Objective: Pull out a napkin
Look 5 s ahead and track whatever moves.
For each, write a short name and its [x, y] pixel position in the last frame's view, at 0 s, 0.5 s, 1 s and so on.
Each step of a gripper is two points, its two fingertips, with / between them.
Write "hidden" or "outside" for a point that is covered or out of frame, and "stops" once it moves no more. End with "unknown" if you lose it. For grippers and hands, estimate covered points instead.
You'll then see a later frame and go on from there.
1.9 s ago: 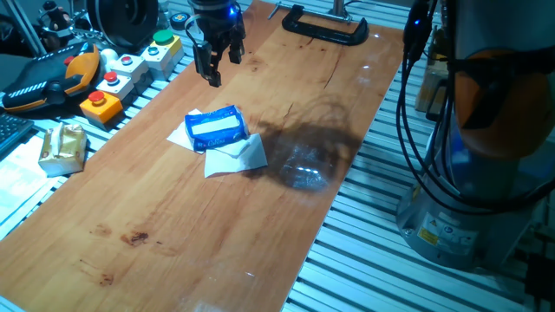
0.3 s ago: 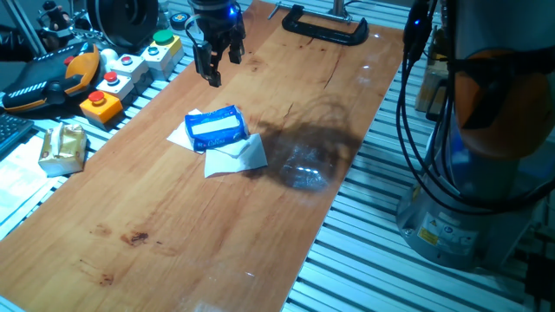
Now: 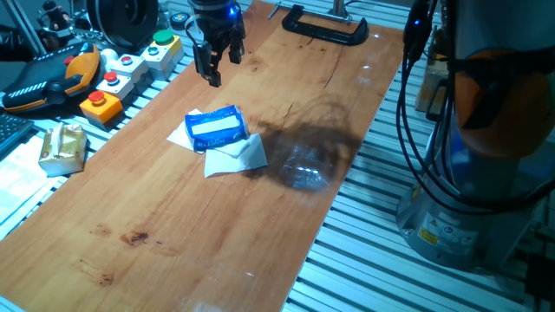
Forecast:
gripper: [215, 84]/[236, 62] [215, 84]/[236, 62] [217, 85]/[235, 63] [225, 83]/[231, 70] [229, 77]/[229, 77] [229, 77]/[229, 77] [228, 77]/[228, 77] [228, 78]/[228, 78] [228, 78]/[228, 77] [216, 92]/[224, 80] [205, 109]/[218, 90]

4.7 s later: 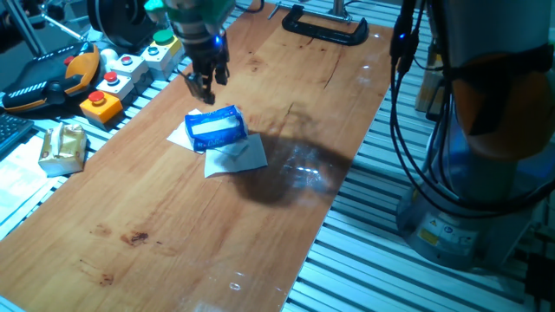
gripper: [211, 100]/[222, 84] [203, 113]/[216, 94] [204, 120]/[217, 101] [204, 121]/[217, 101] [203, 121]/[217, 101] [203, 128]/[215, 110] [201, 137]/[215, 118] [201, 138]/[214, 119] [202, 138]/[214, 119] stops

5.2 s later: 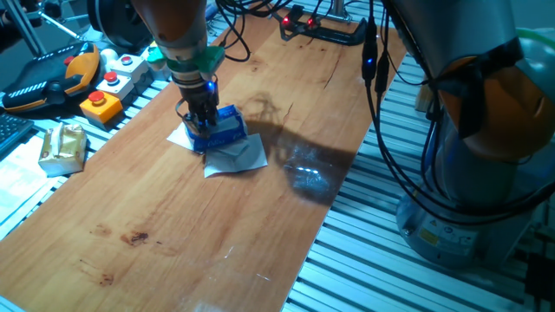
gripper: [204, 135]/[212, 123] [206, 133]/[210, 126] [206, 128]/[207, 128] [206, 128]/[207, 128] [204, 132]/[208, 125] [204, 134]/[208, 128] [206, 130]/[206, 130] [206, 121]/[206, 121] [209, 111]/[209, 111] [211, 105]/[211, 105] [211, 104]/[211, 104]

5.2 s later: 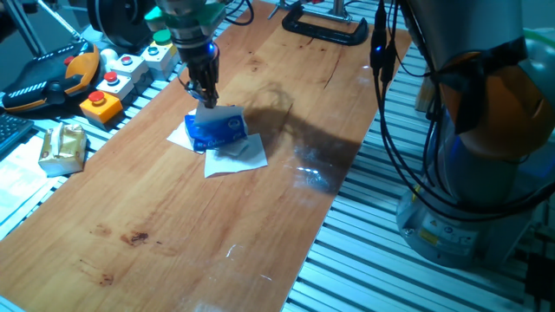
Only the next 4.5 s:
white paper napkin: [218, 118] [218, 118] [219, 113] [222, 103] [229, 96] [232, 103] [241, 123] stops
gripper: [211, 104]/[211, 104] [211, 104]/[211, 104] [211, 100]/[211, 100] [219, 81]/[219, 81] [221, 64]/[221, 64] [223, 71]/[223, 71] [221, 79]/[227, 74] [215, 85]/[231, 72] [213, 87]/[227, 76] [217, 83]/[222, 79]

